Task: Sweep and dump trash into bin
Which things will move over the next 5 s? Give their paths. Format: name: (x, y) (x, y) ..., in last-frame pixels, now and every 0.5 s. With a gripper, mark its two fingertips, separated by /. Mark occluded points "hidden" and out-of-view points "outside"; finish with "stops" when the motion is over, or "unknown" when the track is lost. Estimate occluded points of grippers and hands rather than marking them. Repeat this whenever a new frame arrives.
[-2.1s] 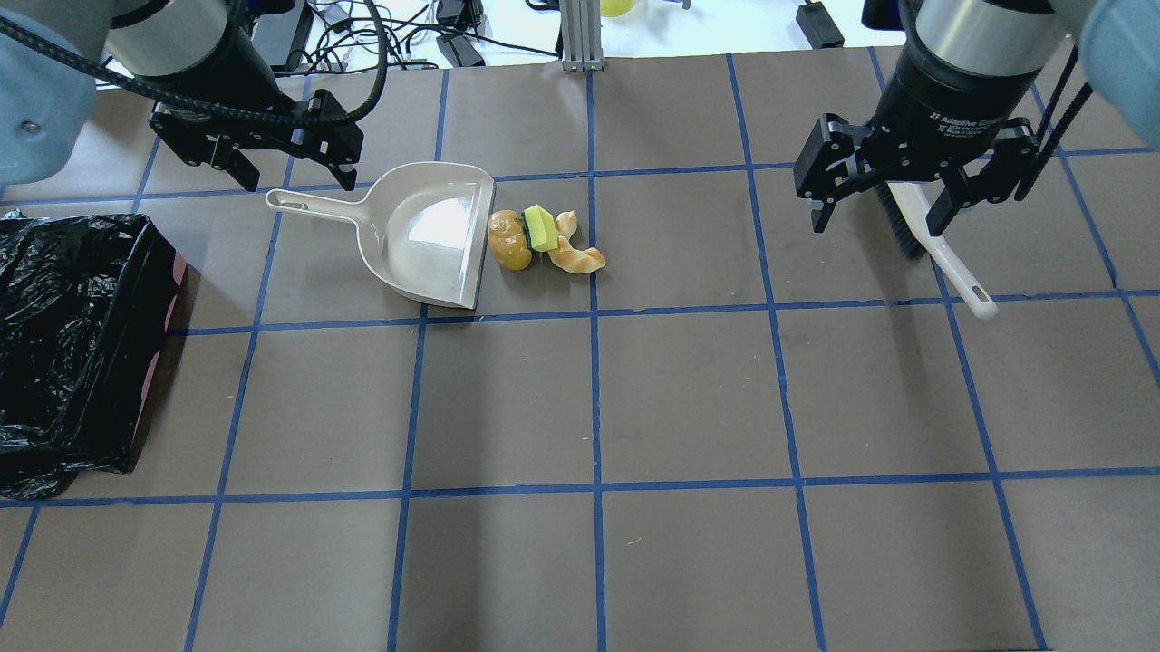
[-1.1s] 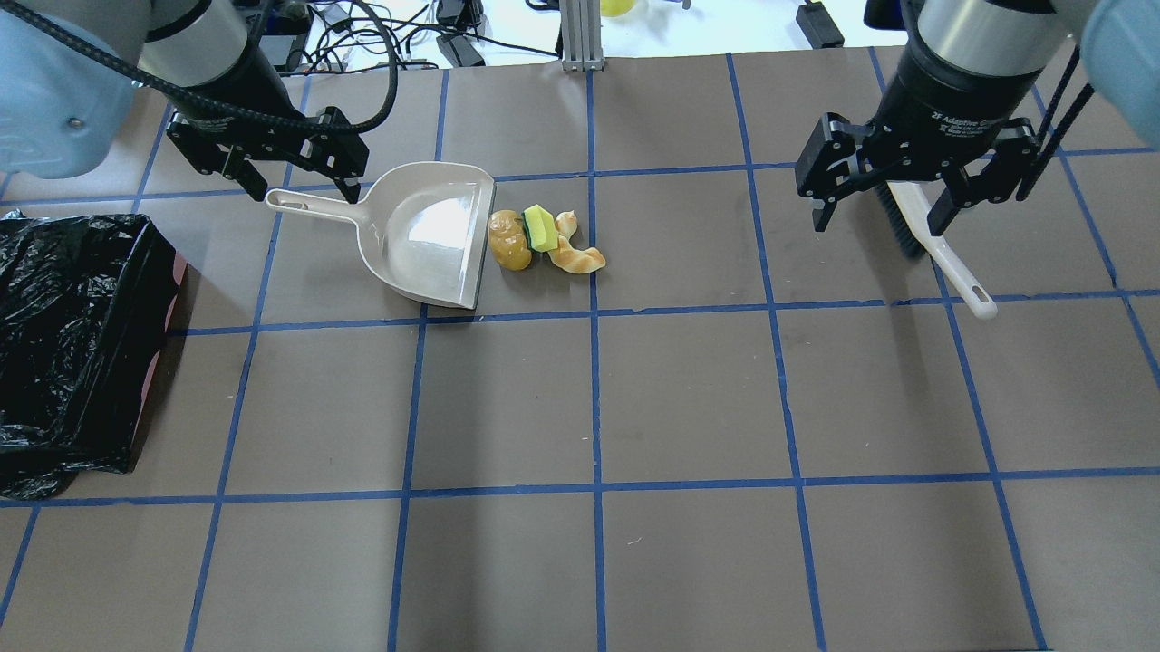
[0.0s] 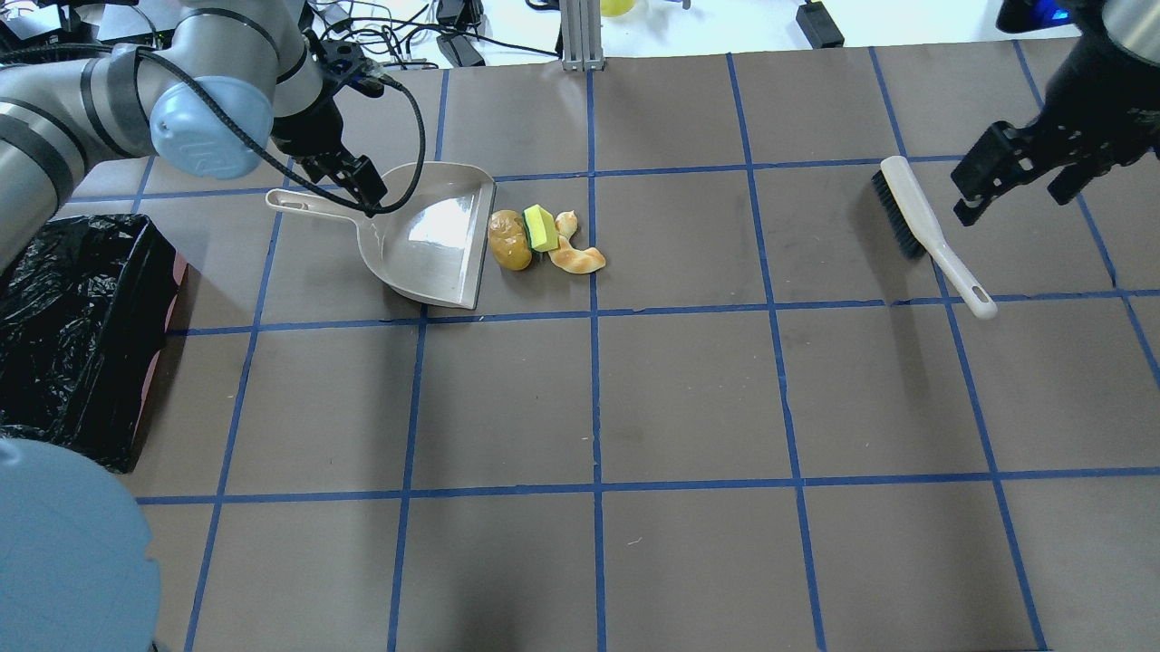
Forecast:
white brush with black bristles: (924, 226) (924, 226) (924, 226) (924, 226) (924, 226) (924, 226) (924, 226) (924, 226) (921, 227) (886, 222) (819, 210)
robot's left gripper: (324, 182)/(375, 213) (290, 175)/(310, 222) (303, 165)/(294, 219) (319, 176)/(304, 229) (323, 184)/(311, 238) (323, 190)/(313, 234) (320, 203)/(316, 222) stops
robot's right gripper: (961, 219)/(1049, 200) (985, 254)/(1061, 229) (986, 270)/(1055, 249) (967, 279)/(1030, 261) (953, 285)/(1014, 270) (946, 293)/(1007, 280) (940, 301)/(998, 286) (945, 303)/(986, 293) (952, 302)/(977, 295) (955, 296)/(972, 291) (884, 269)/(903, 266)

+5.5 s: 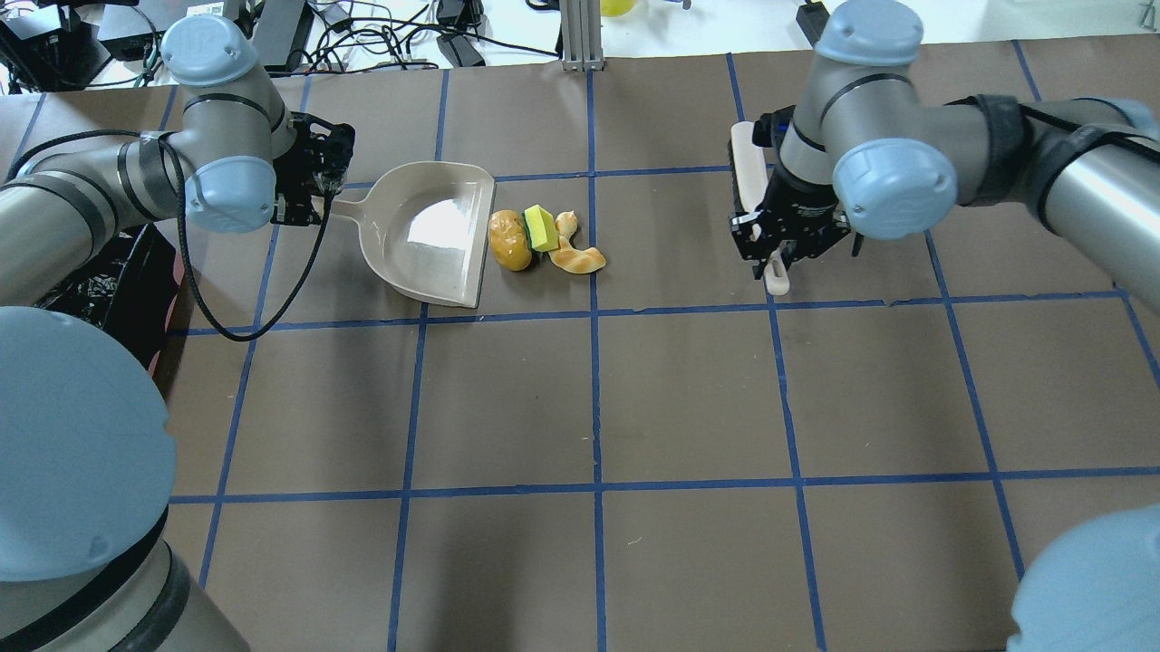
white brush with black bristles: (754, 197) (682, 237) (644, 262) (603, 271) (557, 269) (511, 268) (460, 259) (420, 263) (408, 265) (462, 243) (516, 218)
golden brown bread roll: (509, 239) (509, 239) (509, 239) (503, 239) (491, 238) (480, 237) hidden hidden hidden hidden (415, 221)
yellow-green sponge: (540, 226) (540, 226) (540, 226) hidden hidden hidden hidden (466, 182) (455, 177) hidden hidden
robot's right gripper: (757, 276)/(776, 276) (676, 317)/(696, 318) (637, 341)/(656, 343) (616, 359)/(636, 360) (575, 363)/(594, 365) (504, 345)/(522, 349) (443, 336)/(462, 341) (390, 337)/(409, 343) (373, 341)/(392, 348) (435, 317)/(454, 323) (495, 299)/(514, 301)

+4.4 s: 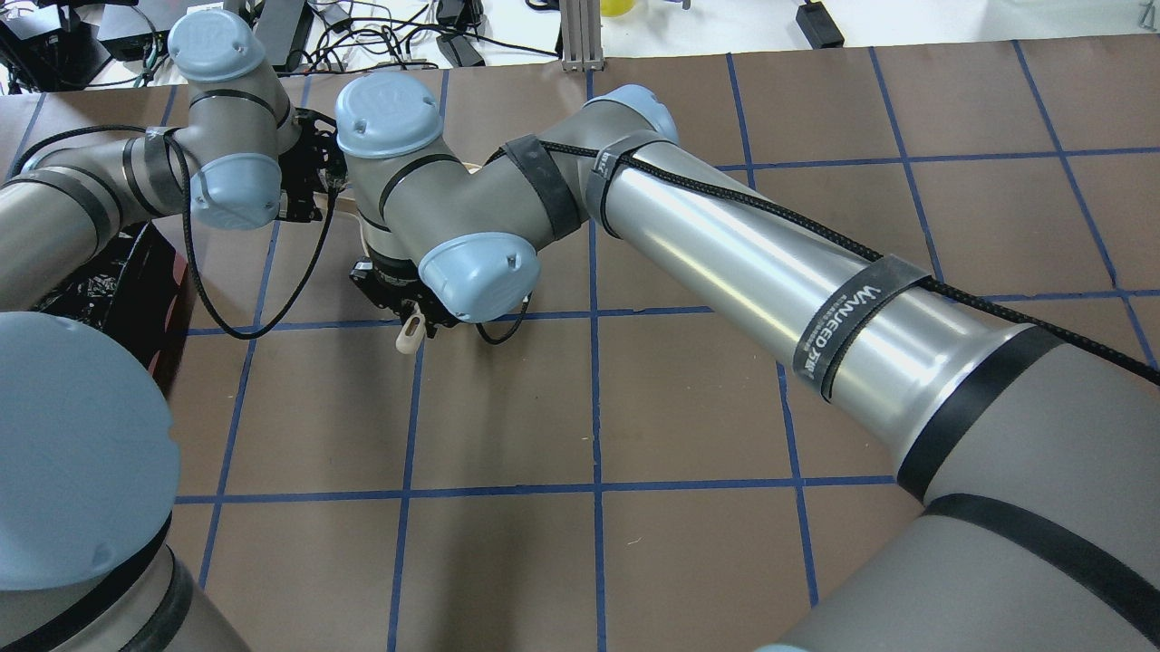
beige dustpan: (413, 230) (417, 225) (420, 208) (425, 176) (382, 126) (280, 118) (166, 155) (81, 203) (0, 250) hidden hidden
white brush with black bristles: (449, 248) (504, 225) (574, 190) (671, 155) (790, 145) (870, 168) (905, 187) (914, 195) (923, 203) (923, 214) (924, 225)
golden brown bread roll: hidden (415, 221) (414, 211) (409, 186) (364, 150) (258, 141) (161, 159) hidden hidden hidden (56, 406)
yellow-green sponge: hidden hidden (454, 156) (452, 121) (387, 86) (281, 78) (192, 98) hidden hidden hidden (24, 355)
curved croissant: hidden hidden (472, 182) (476, 143) (419, 98) (318, 89) (203, 128) (99, 188) (2, 245) (43, 266) (84, 287)
robot's left gripper: (323, 200)/(318, 219) (326, 200)/(322, 219) (326, 196)/(323, 216) (334, 183)/(332, 204) (300, 158)/(302, 179) (191, 146)/(192, 168) (46, 168)/(42, 192) outside outside outside outside
robot's right gripper: (414, 326)/(434, 332) (485, 303)/(505, 305) (558, 271)/(577, 271) (665, 233)/(685, 232) (794, 224)/(815, 223) (893, 247)/(913, 247) (926, 261)/(945, 260) (936, 268)/(955, 267) (942, 274)/(962, 273) (941, 279)/(960, 278) (927, 275)/(980, 273)

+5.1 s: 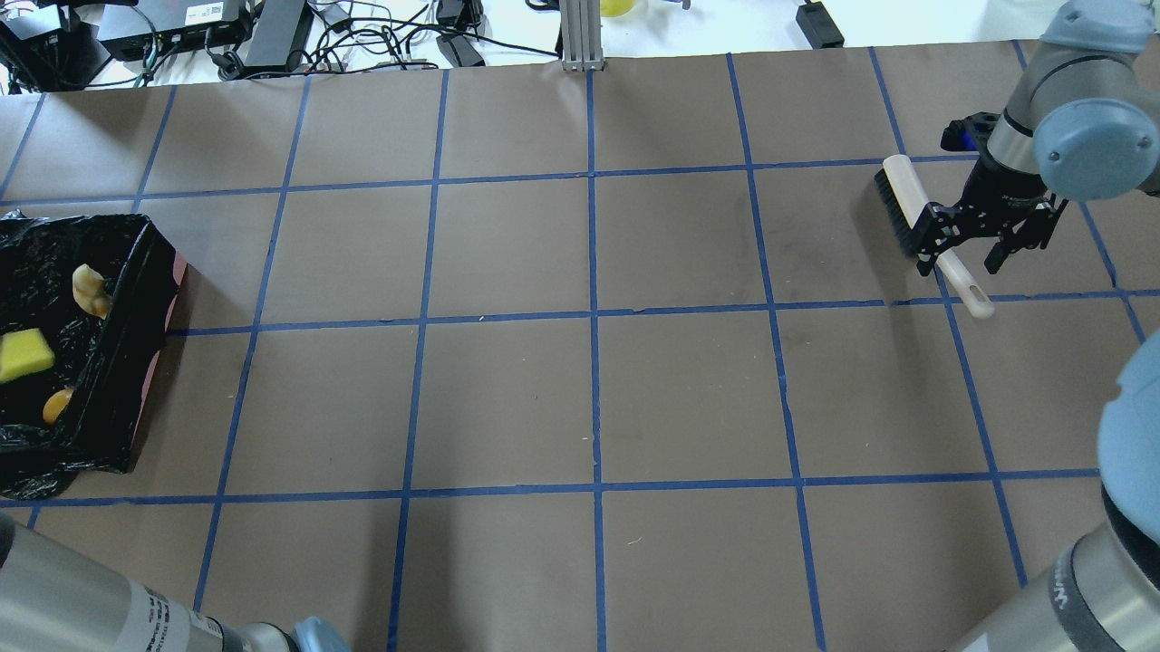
beige dustpan: hidden (0, 217) (30, 177) (140, 167) (228, 181) (315, 195) (403, 210) (411, 219) stops
yellow-green sponge: (24, 355) (10, 388) (9, 391) (9, 391) hidden hidden hidden hidden hidden hidden (9, 391)
robot's left gripper: outside outside outside (22, 88)/(5, 109) (180, 134)/(171, 154) (283, 168)/(277, 187) (313, 191)/(308, 209) (318, 204)/(314, 223) (316, 203)/(313, 228) (304, 178)/(300, 229) (258, 164)/(268, 218)
robot's right gripper: (925, 272)/(987, 270) (961, 242)/(1040, 237) (918, 212)/(1007, 205) (833, 212)/(921, 210) (851, 219)/(945, 214) (840, 224)/(934, 219) (815, 230)/(910, 228) (815, 232)/(910, 229) (817, 237)/(914, 235) stops

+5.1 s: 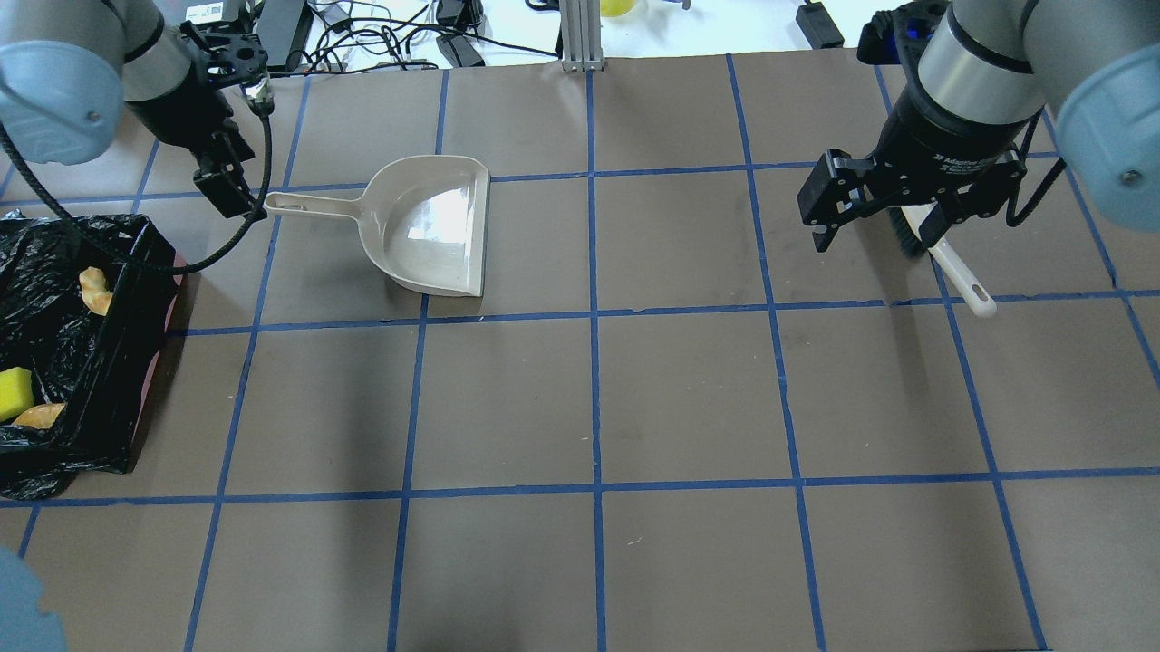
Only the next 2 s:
robot's left gripper: (249, 164)/(261, 218) (189, 169)/(233, 218) (182, 195)/(262, 211) (259, 203)/(347, 208) (250, 202)/(340, 203)

